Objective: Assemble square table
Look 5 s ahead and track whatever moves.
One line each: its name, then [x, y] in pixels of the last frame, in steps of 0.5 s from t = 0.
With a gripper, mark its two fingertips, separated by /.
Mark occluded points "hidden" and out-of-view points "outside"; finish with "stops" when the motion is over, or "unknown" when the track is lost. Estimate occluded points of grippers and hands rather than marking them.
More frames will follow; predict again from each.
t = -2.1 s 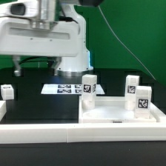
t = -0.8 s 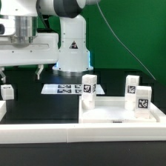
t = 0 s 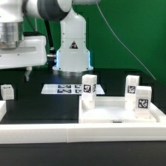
white table leg: [7, 92] [7, 92] [7, 92] [7, 92] [7, 92] [7, 92] hidden hidden hidden hidden [24, 85]
gripper: outside/[22, 82] outside/[22, 83] outside/[22, 89] outside/[22, 91] outside/[20, 92] outside/[19, 94] outside/[21, 94] outside/[19, 94] [4, 97]/[14, 95] [12, 93]/[23, 92] [15, 89]/[26, 89]

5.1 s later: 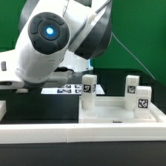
white table leg: [24, 85] [33, 79] [30, 84] [47, 85] [58, 85] [69, 85] [79, 85] [88, 84] [93, 84] [93, 84] [93, 89]
gripper: [15, 90]/[26, 89] [27, 81]/[39, 82] [24, 84]/[37, 85] [41, 79]/[54, 81] [38, 80]/[51, 83] [62, 73]/[77, 75] [68, 74]/[82, 75] [86, 72]/[101, 72] [86, 72]/[101, 72] [85, 69]/[100, 70] [86, 76]/[101, 76]

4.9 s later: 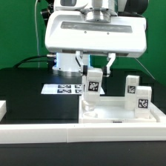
white table leg: [93, 88] [93, 92] [95, 95] [95, 97] [96, 99] [94, 99] [93, 100] stops
white table leg: [89, 92] [89, 92] [89, 92] [86, 92] [81, 92] [78, 93] stops
white table leg: [132, 93] [132, 93] [132, 93] [128, 92] [122, 91] [118, 90] stops
white table leg: [143, 102] [143, 102] [143, 102] [142, 101] [141, 100] stops
white square tabletop: [115, 112] [115, 112] [115, 112] [113, 111] [110, 111] [108, 110] stops
gripper: [87, 75]/[101, 76] [86, 79]/[100, 80] [88, 81]/[102, 82] [88, 86]/[102, 87] [90, 88]/[104, 89] [84, 87]/[112, 90] [82, 88]/[113, 90] [79, 81]/[110, 84] [76, 86]/[108, 88] [83, 86]/[114, 86] [80, 88]/[111, 88]

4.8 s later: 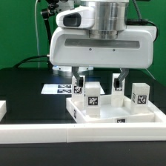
white table leg: [93, 100] [93, 100] [93, 100] [93, 100] [94, 100] [95, 100] [98, 100] stops
white table leg: [78, 93] [78, 93] [78, 93] [78, 93] [78, 93] [75, 93] [70, 94] stops
white table leg: [118, 90] [118, 90] [118, 90] [118, 90] [118, 90] [113, 89] [104, 88] [104, 88] [103, 88] [101, 88] [101, 88]
white table leg: [140, 100] [140, 100] [140, 100] [140, 100] [140, 100] [139, 98] [135, 96] [136, 97] [135, 96] stops
white square tabletop: [108, 110] [108, 110] [108, 110] [108, 110] [108, 110] [106, 110] [102, 110] [103, 110] [102, 110] stops
gripper: [83, 87]/[114, 87] [79, 89]/[111, 88] [80, 89]/[111, 89] [83, 90]/[105, 91] [87, 90]/[101, 91] [89, 90]/[102, 92] [93, 90]/[102, 93] [95, 90]/[99, 94] [98, 89]/[98, 94] [98, 88]/[102, 97] [94, 90]/[111, 98]

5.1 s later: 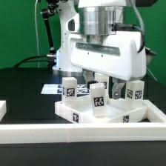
white table leg: [99, 101] [99, 101] [99, 101] [99, 101] [100, 101] [101, 101] [106, 101] [110, 102] [114, 102] stops
white table leg: [69, 95] [69, 95] [69, 95] [69, 95] [69, 95] [67, 96] [63, 98] [63, 100] [64, 100] stops
white table leg: [101, 88] [101, 88] [101, 88] [101, 88] [101, 88] [96, 88] [85, 89] [79, 89] [78, 90] stops
white table leg: [135, 96] [135, 96] [135, 96] [135, 96] [134, 95] [131, 95] [125, 93] [120, 93] stops
white square tabletop: [101, 110] [101, 110] [101, 110] [101, 110] [101, 110] [98, 110] [93, 110] [90, 111] stops
gripper: [92, 90]/[113, 97] [89, 93]/[118, 97] [86, 94]/[117, 96] [85, 95]/[113, 95] [92, 95]/[106, 95] [94, 94]/[107, 96] [101, 94]/[109, 97] [107, 94]/[109, 97] [111, 94]/[110, 98] [111, 92]/[114, 100] [106, 92]/[121, 99]

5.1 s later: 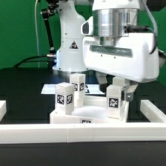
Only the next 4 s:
white table leg: [115, 102] [115, 102] [115, 102] [115, 102] [115, 102] [118, 103] [121, 103] [122, 103] [123, 103]
white table leg: [65, 100] [65, 100] [65, 100] [65, 101] [65, 101] [67, 102] [69, 102] [70, 102] [71, 102]
white table leg: [78, 90] [78, 90] [78, 90] [78, 90] [78, 90] [75, 91] [74, 92] [77, 92] [78, 91]
white square tabletop: [90, 111] [90, 111] [90, 111] [91, 111] [91, 111] [92, 112] [94, 112] [95, 112] [96, 112]
gripper: [105, 93]/[124, 100] [104, 92]/[131, 97] [104, 94]/[129, 96] [109, 94]/[123, 96] [109, 94]/[119, 96] [113, 94]/[118, 97] [119, 94]/[118, 97] [121, 94]/[118, 98] [122, 92]/[120, 100]

